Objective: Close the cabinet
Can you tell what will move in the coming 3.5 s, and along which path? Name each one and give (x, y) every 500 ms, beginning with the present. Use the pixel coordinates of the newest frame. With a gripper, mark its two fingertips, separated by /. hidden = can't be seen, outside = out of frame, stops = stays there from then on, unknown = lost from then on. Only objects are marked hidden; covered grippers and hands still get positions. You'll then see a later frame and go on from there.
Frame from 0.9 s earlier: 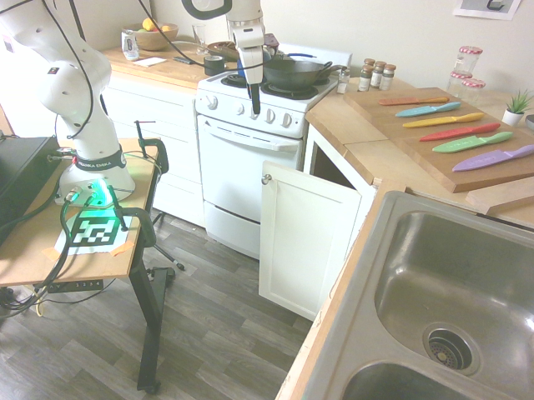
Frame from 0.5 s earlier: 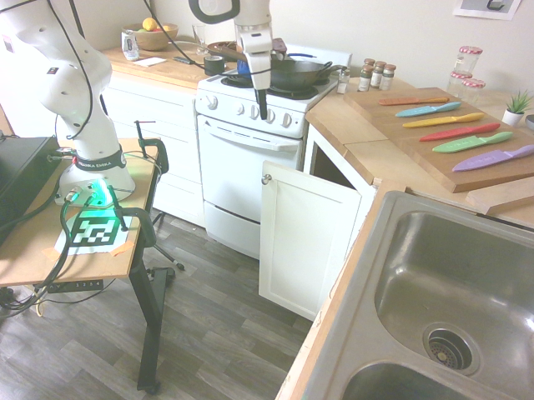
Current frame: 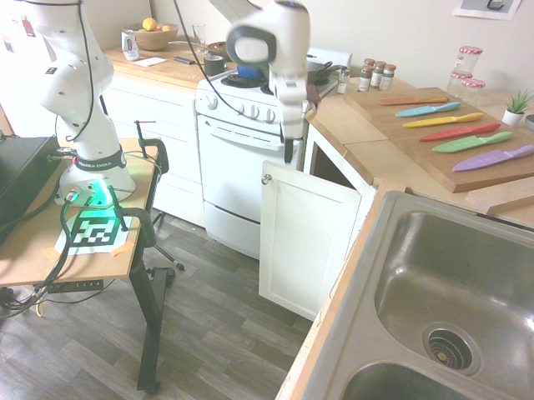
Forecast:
gripper: (287, 160)/(285, 144) (294, 204)/(292, 187) (299, 211)/(293, 194) (297, 210)/(291, 197) (294, 203)/(290, 198) (291, 199)/(291, 198) (295, 193)/(295, 193) (301, 180)/(301, 180)

